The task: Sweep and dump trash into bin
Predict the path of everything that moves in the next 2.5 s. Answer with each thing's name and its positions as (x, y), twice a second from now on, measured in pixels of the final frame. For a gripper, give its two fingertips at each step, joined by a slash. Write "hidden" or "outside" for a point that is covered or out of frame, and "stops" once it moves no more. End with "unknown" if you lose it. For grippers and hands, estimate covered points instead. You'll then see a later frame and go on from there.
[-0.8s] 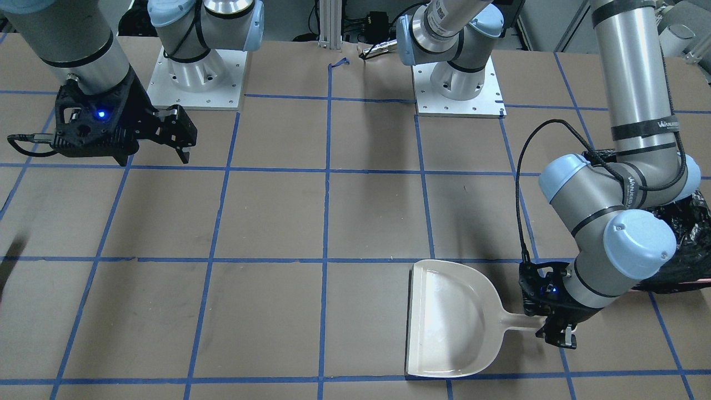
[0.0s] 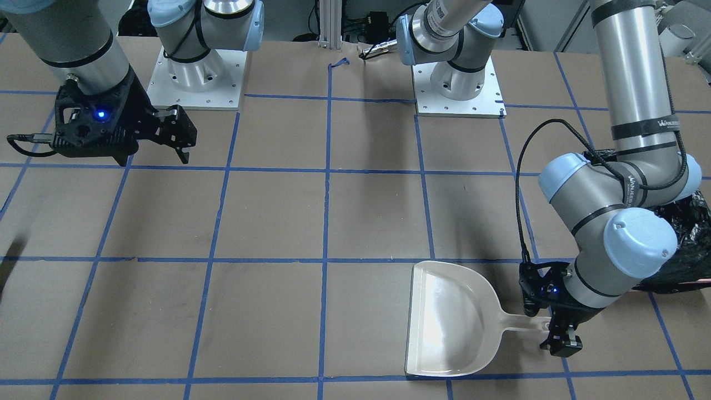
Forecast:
robot's left gripper: (543, 344)/(538, 314) (565, 328)/(548, 281) (558, 266)/(514, 228) (544, 196)/(486, 183) (494, 135)/(441, 141) (485, 117)/(435, 126)

